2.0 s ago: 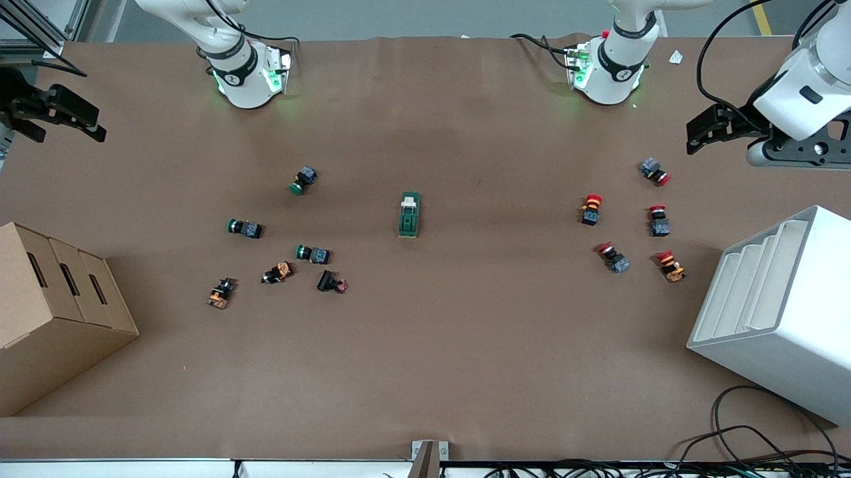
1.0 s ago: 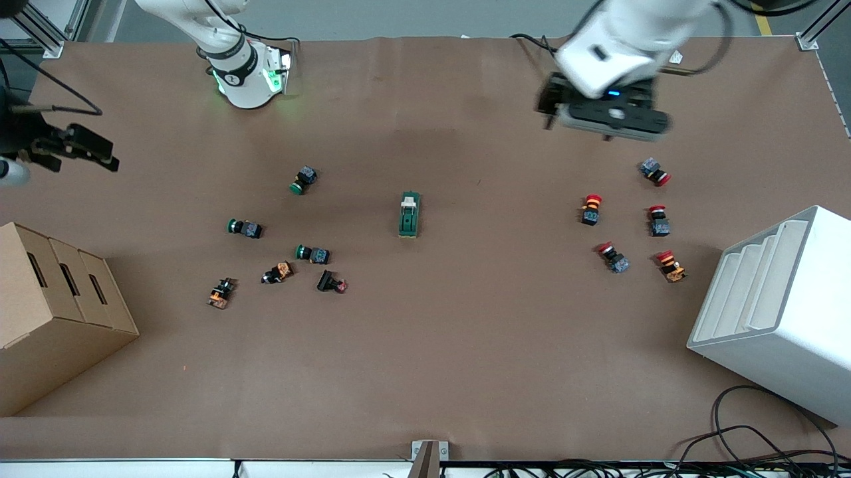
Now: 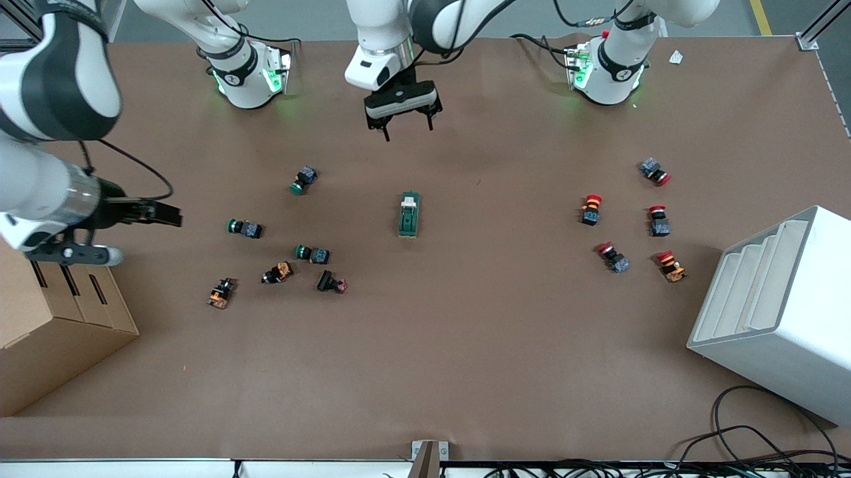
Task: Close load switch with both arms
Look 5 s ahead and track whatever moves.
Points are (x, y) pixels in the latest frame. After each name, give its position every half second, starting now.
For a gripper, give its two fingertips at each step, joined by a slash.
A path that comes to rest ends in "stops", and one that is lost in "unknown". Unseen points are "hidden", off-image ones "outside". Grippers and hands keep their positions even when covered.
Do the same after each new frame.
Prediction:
robot's left gripper: (389, 138)/(428, 128) (380, 158)/(415, 146) (384, 179)/(418, 172) (385, 187)/(419, 184) (387, 197)/(420, 196) (392, 204)/(425, 204) stops
robot's right gripper: (132, 219)/(178, 221) (188, 228)/(232, 232) (282, 221)/(318, 237) (364, 206)/(391, 227) (397, 191)/(421, 212) (402, 196)/(424, 217) (405, 200)/(425, 221) (406, 201)/(427, 223) (411, 208)/(432, 231) (412, 217)/(433, 240) (410, 232)/(430, 256)

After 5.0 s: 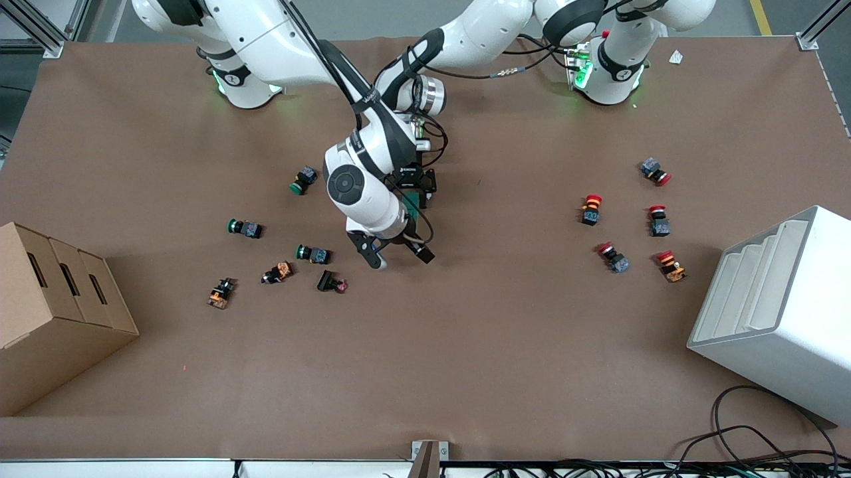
robot's left gripper: (392, 209)/(424, 209) (392, 210)/(425, 210) (393, 211)/(425, 210) (395, 215)/(427, 213) (386, 219)/(421, 214) (384, 221)/(425, 212) (430, 240)/(478, 230) (516, 249)/(566, 239) (601, 230)/(653, 219) (690, 203)/(748, 195) (729, 198)/(791, 195)
robot's right gripper: (410, 232)/(430, 256) (404, 237)/(426, 259) (387, 247)/(411, 269) (296, 270)/(328, 283) (131, 248)/(173, 248) (85, 232)/(133, 230) (67, 234)/(118, 232) (60, 215)/(111, 213) (46, 213)/(99, 212) (36, 189)/(90, 188) (34, 178)/(88, 177)

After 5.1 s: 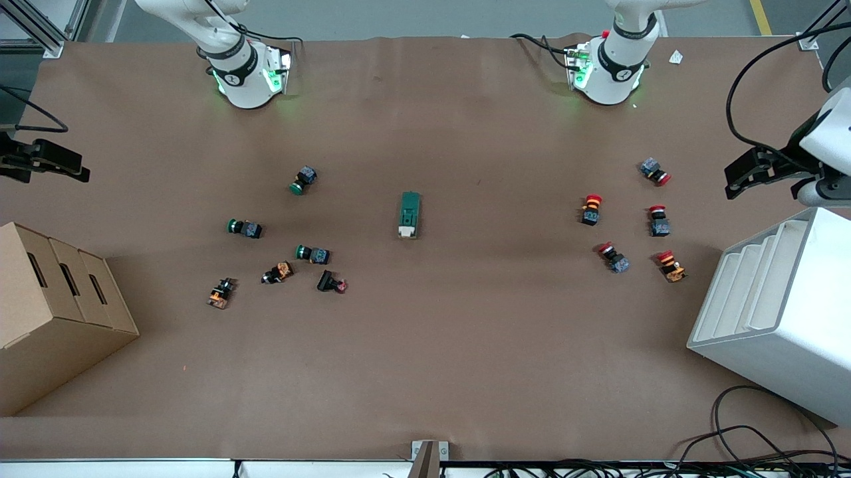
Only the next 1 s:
robot's left gripper: (733, 195)/(795, 194) (738, 168)/(800, 170) (708, 146)/(765, 151)
robot's right gripper: (32, 178)/(87, 177) (29, 176)/(85, 174) (21, 158)/(79, 157)

